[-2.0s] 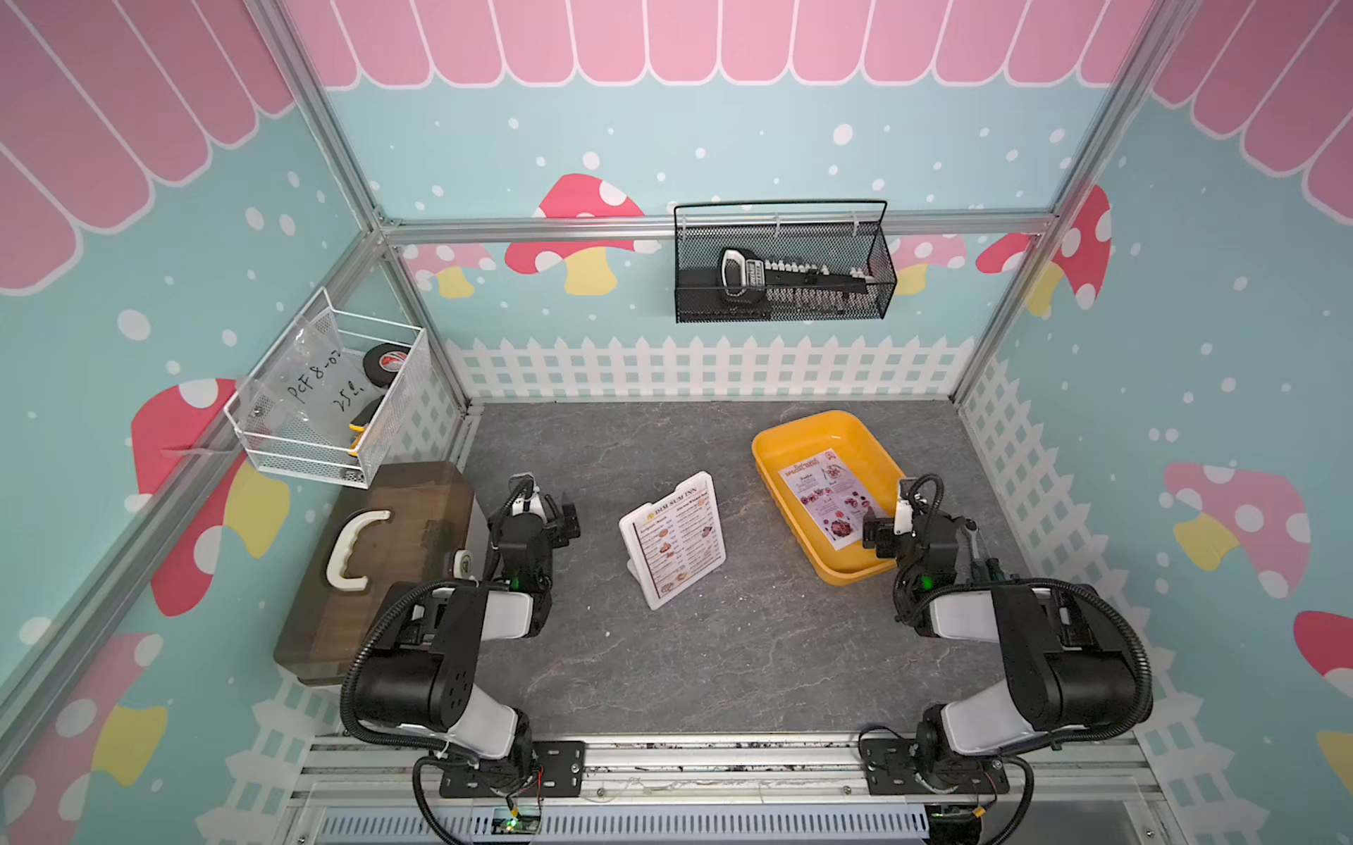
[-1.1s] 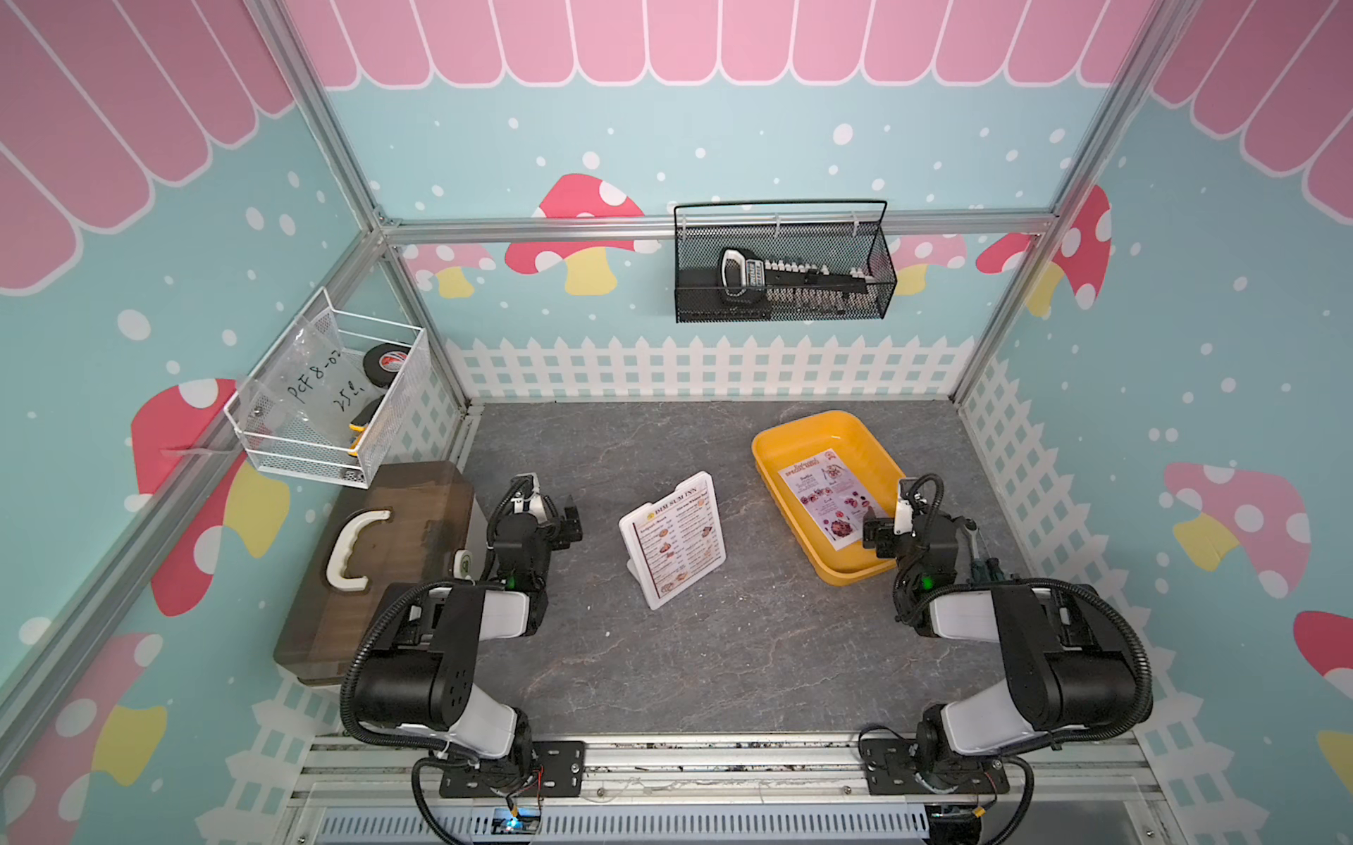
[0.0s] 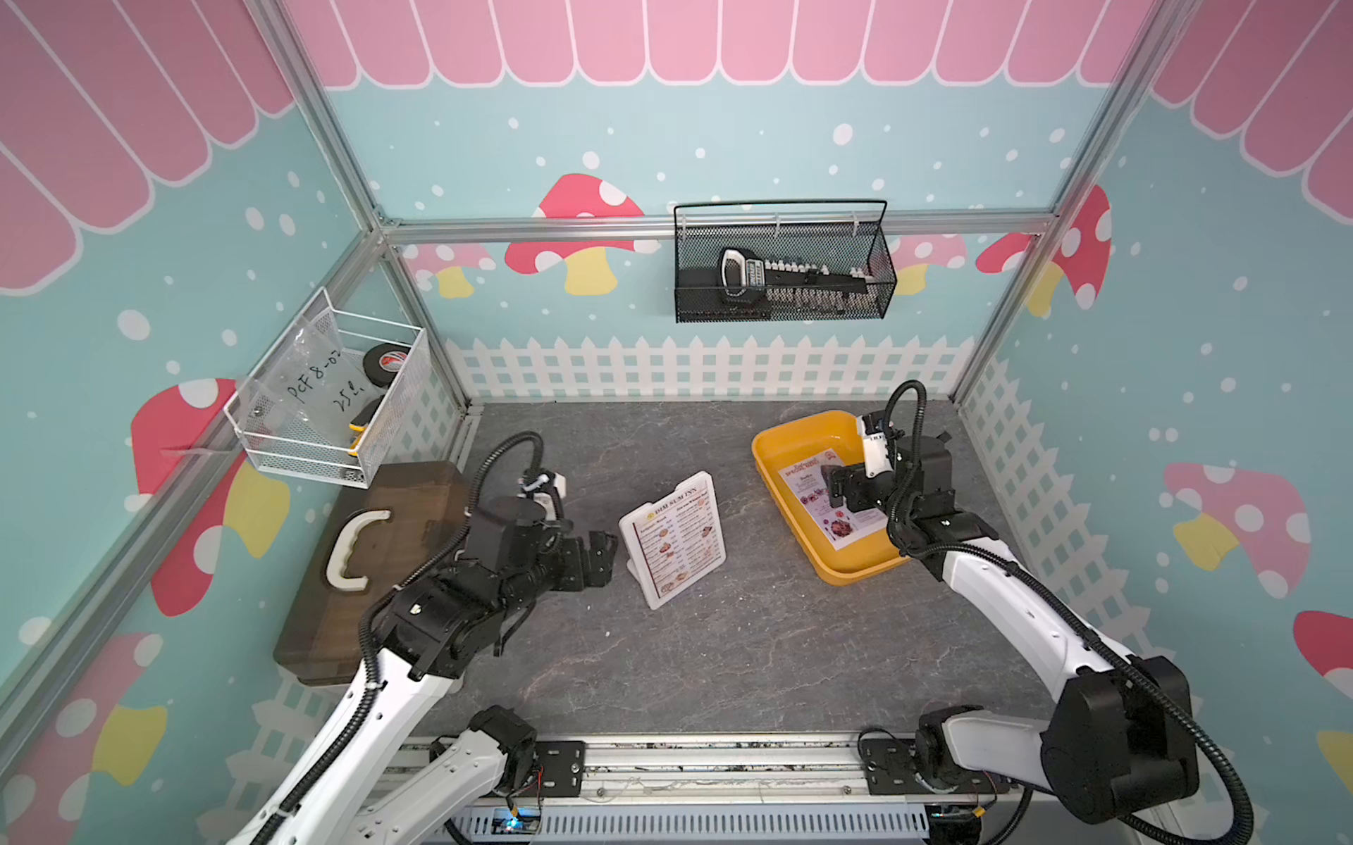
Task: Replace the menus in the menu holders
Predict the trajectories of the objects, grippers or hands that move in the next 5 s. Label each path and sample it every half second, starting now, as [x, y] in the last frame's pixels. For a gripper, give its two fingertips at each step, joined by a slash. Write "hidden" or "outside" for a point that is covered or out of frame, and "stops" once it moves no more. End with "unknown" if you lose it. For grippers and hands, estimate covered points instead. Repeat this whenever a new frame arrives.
white menu holder: [674, 541] [674, 539] [672, 530] [678, 518] stops
white dim sum menu sheet: [676, 541] [676, 537] [674, 530] [674, 518] stops
robot's left gripper: [560, 541]/[617, 542] [602, 582]/[655, 582] [583, 558]/[633, 546] [588, 516]/[633, 503] [579, 518]/[625, 505] [556, 509]/[606, 494] [551, 510]/[602, 495] stops
robot's right gripper: [823, 468]/[872, 458] [809, 473]/[857, 461] [794, 478]/[839, 463] [762, 487]/[803, 463] [693, 462]/[712, 450] [683, 473]/[690, 469] [680, 479]/[685, 476] [679, 478]/[680, 478] [681, 472]/[683, 471] [676, 468]/[682, 465] [680, 463]/[691, 458]

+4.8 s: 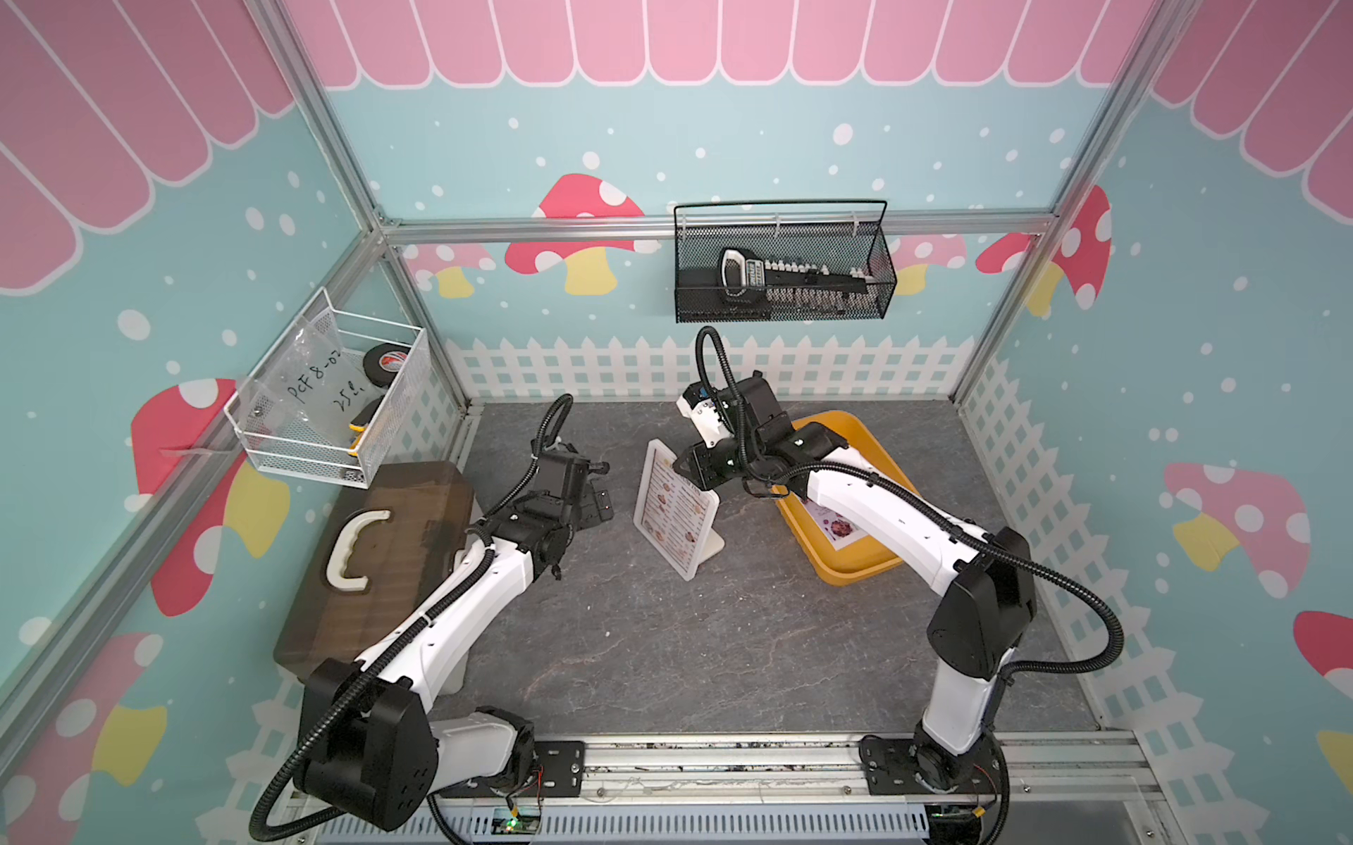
white dim sum menu sheet: [674, 509] [674, 509] [674, 509] [675, 509] [676, 506] [678, 493] [676, 466] [647, 463] [596, 566] [591, 584] [569, 624]
robot's left gripper: [545, 507]/[597, 493] [544, 505]/[595, 491] [543, 504]/[595, 489] [543, 501]/[595, 487] [543, 501]/[595, 487] [542, 501]/[594, 487] [538, 492]/[591, 478] [472, 465]/[526, 441] [449, 451]/[503, 423] stops
robot's right gripper: [676, 466]/[687, 461] [679, 466]/[687, 463] [679, 471]/[681, 470] [678, 470]/[679, 470] [680, 469]/[682, 468] [680, 466]/[681, 466] [689, 418]/[689, 418] [659, 443]/[660, 443] [591, 555]/[592, 555] [576, 565]/[576, 564] [576, 569]/[577, 568]

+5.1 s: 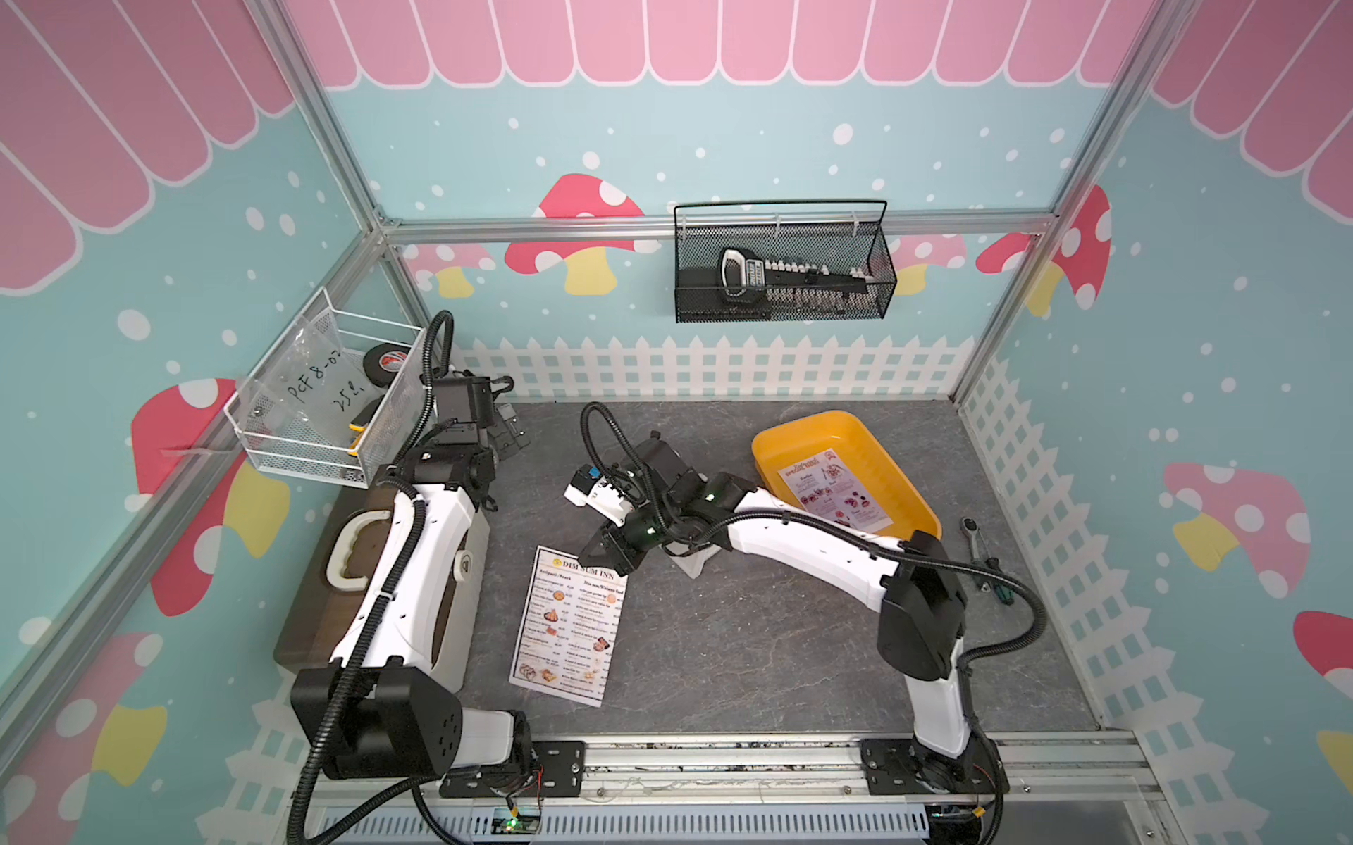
white dim sum menu sheet: [569, 625] [594, 601] stops
pink special menu sheet: [835, 499] [835, 499] [835, 499] [835, 499] [838, 505] [854, 524] [865, 539] [870, 542] [871, 543] [869, 543] [841, 535]
yellow plastic tray: [846, 496] [846, 496] [846, 496] [845, 496] [847, 501] [866, 523] [873, 539] stops
robot's left gripper: [450, 451]/[504, 425] [450, 449]/[504, 423] [507, 455]/[564, 440] [626, 559]/[681, 572] [664, 574]/[719, 587] [715, 572]/[770, 585] [739, 565]/[793, 576] [782, 532]/[837, 539] [776, 517]/[827, 521] [783, 519]/[832, 525] [790, 521]/[836, 525]
robot's right gripper: [580, 561]/[581, 561] [600, 539]/[605, 533] [626, 495]/[649, 472] [819, 523]/[854, 516] [801, 548]/[825, 546] [811, 566]/[819, 567] [799, 587]/[816, 590] [832, 513]/[881, 525] [857, 530]/[904, 547] [856, 523]/[900, 540] [829, 521]/[868, 535]

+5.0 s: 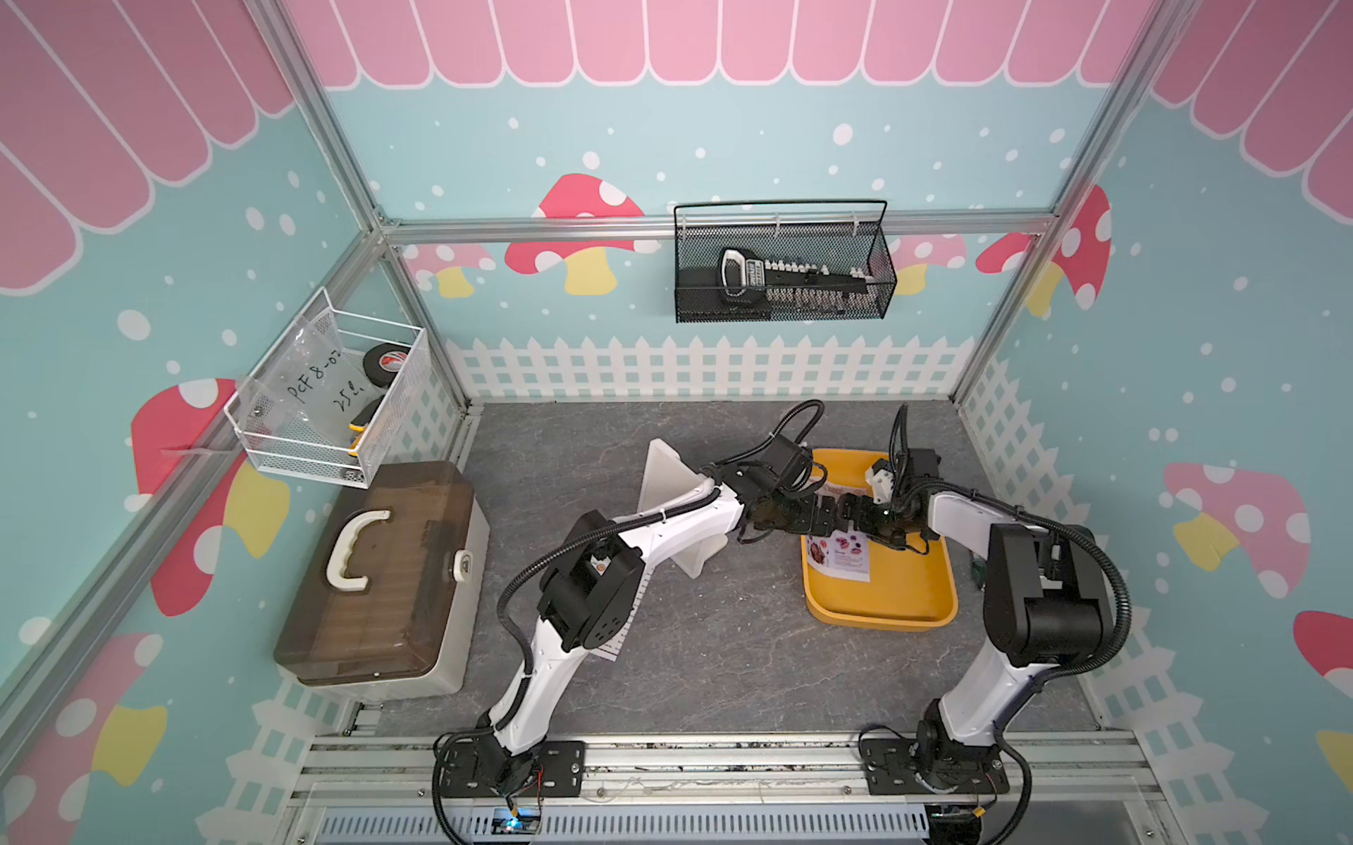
pink special menu sheet: [839, 534] [833, 527] [828, 521] [827, 518] [825, 515] [825, 515] [825, 515] [824, 515] [822, 514] [820, 498] [811, 455]
robot's left gripper: [790, 520]/[836, 525] [787, 501]/[832, 505] [799, 493]/[831, 496] [788, 494]/[818, 495] [772, 475]/[801, 474] [774, 490]/[799, 491] [788, 498]/[805, 499] [796, 499]/[803, 500] [803, 499]/[803, 499] [808, 485]/[808, 485] [809, 428]/[809, 428]
robot's right gripper: [827, 522]/[865, 536] [811, 521]/[848, 535] [809, 515]/[844, 529] [807, 518]/[843, 531] [808, 519]/[843, 533] [808, 519]/[842, 533] [808, 519]/[842, 533] [808, 519]/[843, 534] [809, 519]/[843, 534] [832, 491]/[869, 507] [831, 487]/[851, 509]

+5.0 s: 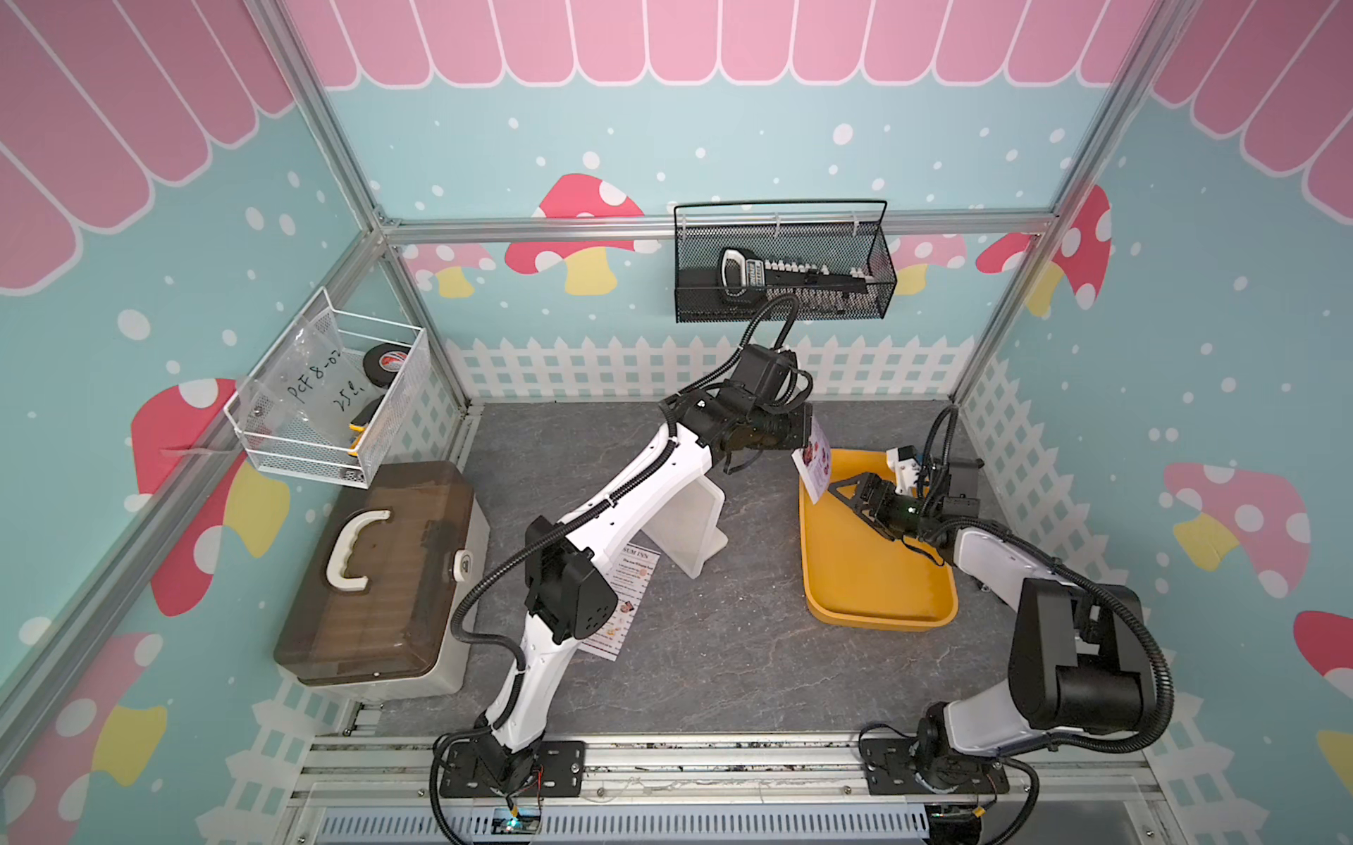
pink special menu sheet: [812, 456] [801, 444] [804, 449] [807, 455] [810, 458] [811, 454] [797, 455] [783, 458] [792, 453] [804, 446] [809, 445]
robot's left gripper: [809, 431]/[809, 431] [804, 413]/[804, 413] [797, 415]/[797, 415] [801, 420]/[801, 420] [807, 424]/[807, 424] [803, 439]/[803, 439] [788, 426]/[788, 426] [778, 424]/[778, 424] [786, 421]/[786, 421] [792, 426]/[792, 426] [784, 435]/[784, 435]
robot's right gripper: [831, 487]/[853, 509] [842, 442]/[842, 462] [841, 444]/[837, 467] [834, 439]/[826, 465] [828, 427]/[818, 454] [831, 416]/[820, 443] [834, 415]/[824, 438] [830, 434]/[820, 460] [812, 436]/[802, 463] [821, 419]/[806, 445] [830, 413]/[819, 437]

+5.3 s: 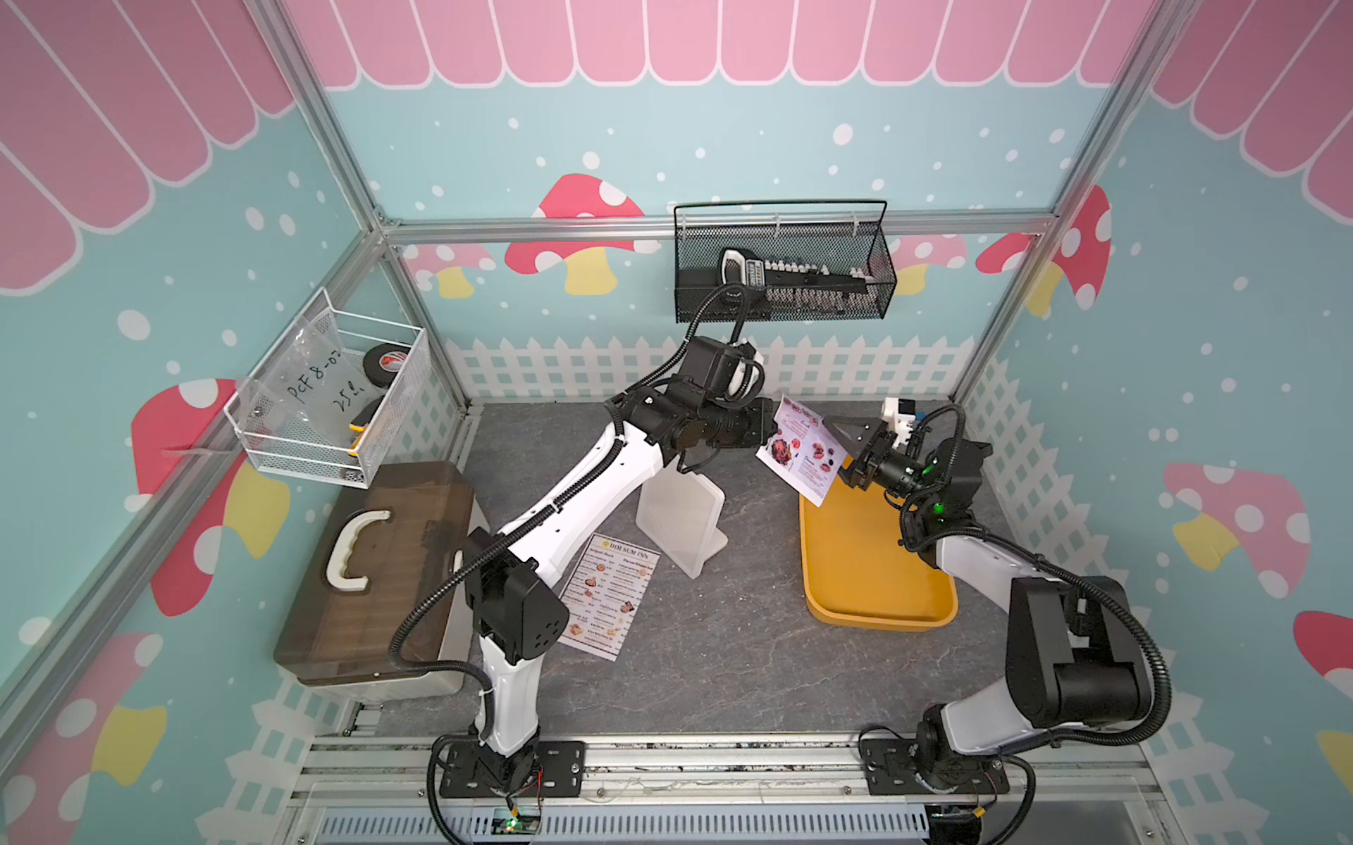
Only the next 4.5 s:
pink special menu sheet: [805, 450] [800, 451] [800, 446] [804, 437] [809, 431] [810, 428] [794, 427] [757, 431] [741, 431] [743, 420]
robot's left gripper: [777, 429]/[777, 429] [770, 432]/[770, 432] [764, 434]/[764, 434] [763, 434]/[763, 434] [765, 431]/[765, 431] [762, 427]/[767, 427] [718, 409]/[740, 406] [601, 454]/[627, 447] [591, 468]/[617, 460] [596, 468]/[621, 460]
robot's right gripper: [826, 419]/[821, 442] [827, 429]/[827, 448] [829, 429]/[830, 444] [833, 429]/[834, 437] [834, 434]/[835, 437] [836, 432]/[837, 433] [822, 412]/[823, 412] [765, 413]/[765, 413] stops

